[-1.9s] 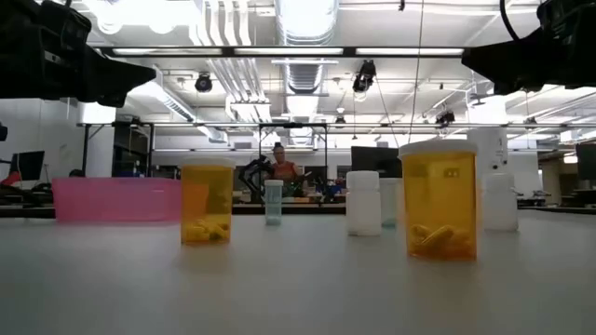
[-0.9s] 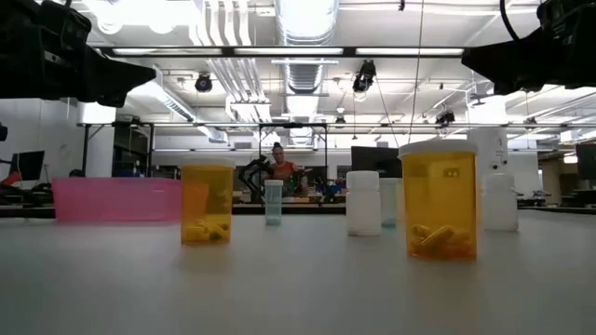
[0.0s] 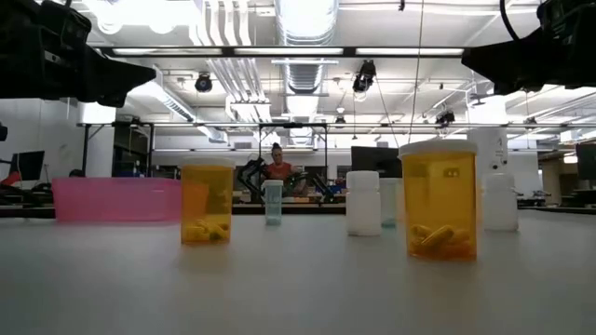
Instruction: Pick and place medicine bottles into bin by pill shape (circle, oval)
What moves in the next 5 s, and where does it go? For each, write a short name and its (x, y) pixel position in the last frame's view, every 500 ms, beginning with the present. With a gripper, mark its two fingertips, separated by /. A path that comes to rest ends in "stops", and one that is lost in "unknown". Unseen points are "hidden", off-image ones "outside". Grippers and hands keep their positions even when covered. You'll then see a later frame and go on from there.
robot's left gripper: (154, 87)/(154, 87) (154, 87)/(154, 87) (152, 37)/(152, 37) (152, 34)/(152, 34) (142, 3)/(142, 3) (148, 10)/(148, 10) outside outside outside stops
robot's right gripper: (464, 75)/(457, 79) (464, 75)/(457, 79) (462, 69)/(456, 84) (460, 64)/(455, 78) (449, 71)/(447, 84) (438, 73)/(437, 83) (401, 49)/(402, 58) (344, 60)/(348, 67) (307, 95)/(312, 98) (273, 134)/(278, 136) (270, 170)/(278, 170)

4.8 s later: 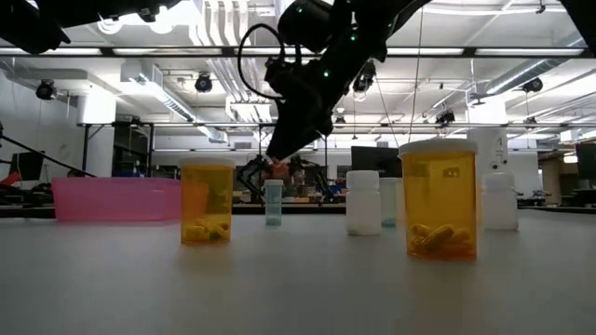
slim teal pill bottle: (273, 202) (273, 202) (273, 202) (272, 197) (281, 173) (332, 142) hidden hidden hidden hidden hidden
robot's right gripper: (269, 155)/(277, 157) (269, 187)/(276, 185) (265, 185)/(271, 184) (266, 185)/(270, 184) (273, 150)/(277, 151) (327, 132)/(334, 133) (362, 146)/(371, 146) (369, 169)/(379, 168) (376, 182)/(387, 182) (370, 174)/(385, 174) (359, 118)/(370, 119)

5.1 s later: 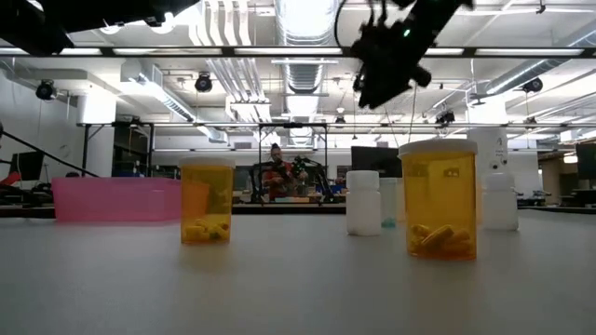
amber pill bottle: (207, 201) (207, 201) (207, 201) (207, 201) (207, 201) (207, 201) (207, 201) (207, 201) (207, 201) (207, 201) (212, 176)
robot's left gripper: outside (227, 7)/(227, 7) outside (262, 34)/(262, 34) (200, 15)/(200, 15) (194, 70)/(194, 69) (210, 118)/(198, 106) (222, 137)/(213, 134) (210, 160)/(203, 156) (215, 169)/(207, 168) (213, 167)/(207, 166)
robot's right gripper: (360, 105)/(369, 106) (384, 36)/(383, 42) outside/(430, 5) (444, 2)/(441, 5) (444, 1)/(441, 5) (443, 3)/(440, 6) (443, 6)/(440, 9) (443, 7)/(440, 10) (443, 8)/(440, 11) stops

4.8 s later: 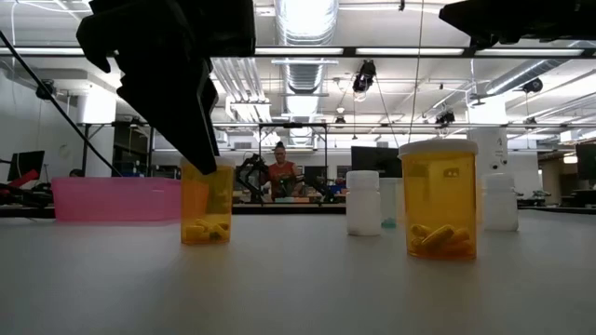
amber pill bottle: (207, 201) (221, 139) (222, 100) (196, 115) (178, 154) (176, 181) (176, 190) (177, 193) hidden hidden hidden
robot's left gripper: (214, 169)/(208, 169) (220, 130)/(216, 123) (224, 77)/(230, 67) (189, 102)/(201, 100) (167, 147)/(180, 148) (173, 175)/(185, 178) (174, 177)/(187, 180) (174, 179)/(187, 182) (171, 176)/(187, 180) (201, 117)/(215, 113) (243, 62)/(243, 46)
robot's right gripper: (443, 12)/(440, 15) (443, 13)/(440, 15) (443, 13)/(439, 15) (441, 17)/(438, 19) (440, 20)/(437, 22) (440, 20)/(437, 22) (440, 21)/(437, 23) (440, 21)/(437, 23) (440, 21)/(437, 23) (440, 21)/(437, 23) (431, 41)/(428, 44)

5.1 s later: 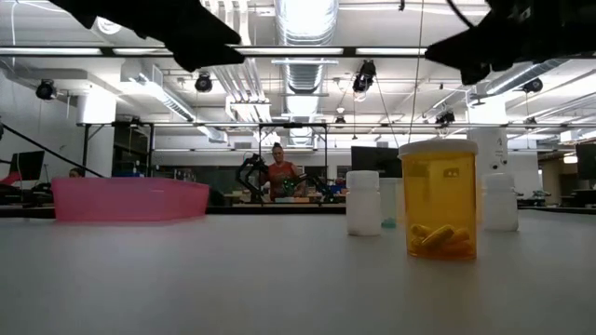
pale teal pill bottle: (388, 203) (388, 203) (388, 203) (388, 203) (388, 203) (388, 203) (388, 203) (388, 203) (388, 196) (389, 185) (390, 175)
robot's left gripper: (242, 57)/(238, 40) (241, 50)/(231, 43) (238, 62)/(228, 55) (241, 45)/(231, 40) (235, 33)/(224, 30) stops
robot's right gripper: (427, 52)/(425, 55) (393, 54)/(391, 58) (386, 70)/(386, 75) (404, 100)/(409, 103) (386, 139)/(402, 142) (379, 172)/(398, 172) (377, 191)/(395, 188) (380, 191)/(391, 189) (362, 161)/(372, 161) (359, 129)/(366, 130) (380, 149)/(387, 149)

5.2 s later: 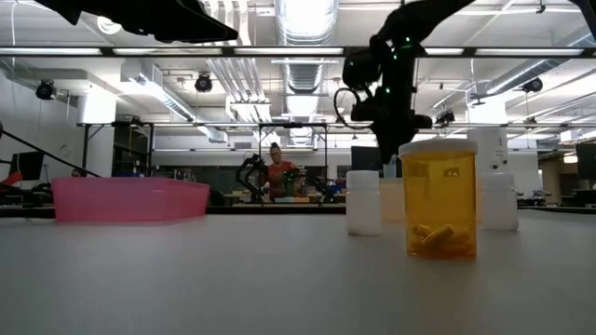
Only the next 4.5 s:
robot's left gripper: (235, 34)/(224, 33) (235, 34)/(224, 33) (235, 34)/(224, 33) (235, 34)/(224, 33) (235, 34)/(224, 33) (235, 35)/(224, 33) (235, 36)/(224, 32) (233, 45)/(226, 26) (262, 22)/outside (299, 4)/outside
robot's right gripper: (385, 163)/(392, 163) (389, 181)/(397, 182) (388, 183)/(395, 183) (389, 190)/(397, 190) (384, 180)/(396, 180) (374, 131)/(384, 133) (361, 63)/(365, 73) (364, 30)/(360, 41) (402, 7)/(394, 13) (428, 1)/(420, 8)

